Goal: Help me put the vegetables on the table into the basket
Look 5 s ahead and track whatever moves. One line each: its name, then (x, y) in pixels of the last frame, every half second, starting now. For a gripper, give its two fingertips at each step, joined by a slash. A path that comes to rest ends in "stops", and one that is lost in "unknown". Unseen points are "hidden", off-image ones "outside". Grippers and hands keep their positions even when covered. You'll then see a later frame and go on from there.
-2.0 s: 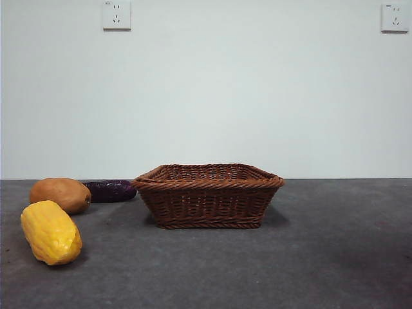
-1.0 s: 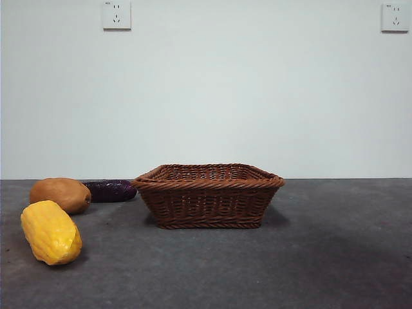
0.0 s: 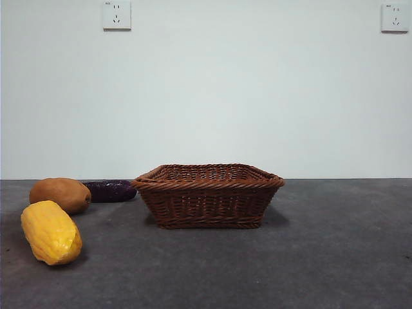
brown wicker basket: (209, 195) (209, 195) (209, 195) (209, 195) (209, 195) (209, 195) (215, 187) (245, 122) (280, 31) (286, 27) (290, 29)
left gripper: outside outside outside outside outside outside outside (0, 79)/(44, 55) (3, 176)/(75, 154) (16, 232)/(91, 216) (36, 228)/(85, 221)
right gripper: outside outside outside (332, 0)/(369, 23) (251, 99)/(297, 119) (244, 168)/(278, 177) (251, 171)/(262, 173) (267, 101)/(273, 103) (297, 13)/(303, 15) outside outside

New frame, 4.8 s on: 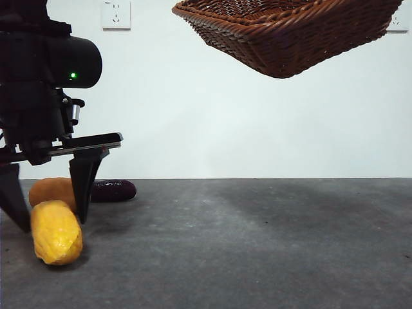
brown wicker basket: (288, 28) (293, 31) (296, 115) (269, 149) (254, 158) (227, 130) (252, 142) (279, 165) (277, 168) (275, 169) (262, 177)
yellow corn cob: (57, 232) (63, 226) (73, 90) (177, 94) (241, 130) (215, 123) (203, 142) (214, 166) (219, 171) (221, 173) (202, 176)
brown potato: (60, 196) (60, 196) (60, 196) (60, 196) (60, 196) (60, 196) (60, 196) (60, 196) (59, 196) (58, 196) (75, 108)
left gripper: (28, 232)/(82, 223) (51, 217)/(89, 215) (65, 81)/(103, 74) (165, 91)/(202, 78) (225, 125)/(269, 101) (198, 98)/(252, 61) (96, 81)/(148, 49) (29, 134)/(84, 117) (23, 188)/(79, 175) (31, 209)/(81, 197) (53, 118)/(95, 106)
right gripper: outside outside (311, 107)/(318, 109) (285, 119)/(293, 122) (271, 126)/(278, 129) (266, 108)/(273, 112) (282, 119)/(289, 121) (294, 133)/(301, 135) (292, 132)/(299, 134) (290, 131)/(297, 133) (282, 143)/(289, 145)

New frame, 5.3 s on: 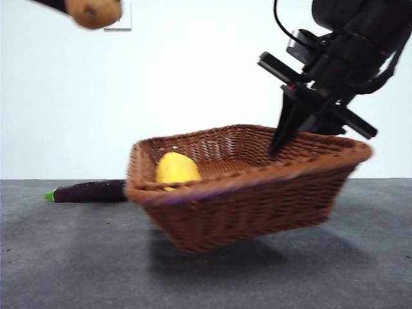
brown wicker basket: (245, 185) (210, 175) (210, 175) (213, 162) (276, 64) (291, 41) (291, 44) (291, 44) (291, 54) (287, 112) (274, 103)
yellow corn cob: (178, 179) (157, 165) (157, 165) (155, 151) (231, 54) (263, 31) (274, 34) (274, 35) (274, 46) (264, 103) (251, 97)
brown potato: (93, 6) (207, 103) (210, 145) (216, 136) (283, 39) (305, 17) (310, 20) (310, 20) (311, 28) (305, 84) (307, 84)
purple eggplant: (91, 191) (91, 191) (91, 191) (91, 191) (91, 191) (91, 191) (91, 191) (90, 192) (83, 179) (91, 68) (150, 20)
left gripper: (72, 14)/(113, 0) (188, 107)/(240, 102) (189, 150)/(245, 145) (115, 54)/(155, 40) (78, 85)/(104, 86) (97, 141)/(114, 145) (104, 172)/(114, 179) (102, 192)/(109, 199) (96, 180)/(100, 185) (104, 66)/(110, 72) (167, 19)/(175, 24)
right gripper: (270, 156)/(277, 158) (250, 144)/(257, 147) (250, 144)/(257, 147) (251, 133)/(258, 136) outside outside outside outside outside (311, 91)/(318, 94) (305, 90)/(312, 93)

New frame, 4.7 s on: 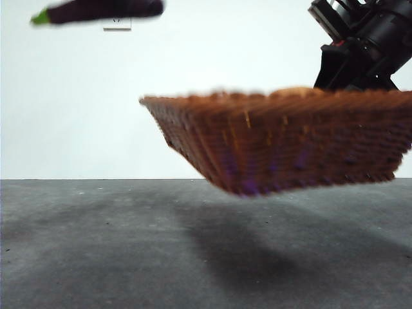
brown wicker basket: (283, 139) (269, 81) (269, 89) (265, 104) (326, 118) (349, 169) (348, 201) stops
yellow corn cob: (257, 129) (248, 79) (248, 91) (226, 95) (294, 110) (320, 161) (318, 192) stops
brown potato: (299, 111) (312, 68) (312, 77) (279, 87) (343, 100) (370, 151) (370, 186) stops
purple eggplant: (100, 10) (180, 26) hidden hidden hidden (335, 183) stops
left gripper: (113, 6)/(119, 13) (200, 27)/(210, 32) (209, 72)/(246, 76) outside outside outside outside outside outside outside outside
right gripper: (306, 117)/(313, 120) (304, 74)/(311, 77) (304, 80)/(311, 83) (293, 93)/(300, 96) (357, 103)/(364, 106) (385, 152)/(390, 155) (383, 185)/(392, 188) (385, 108)/(405, 123) outside outside outside

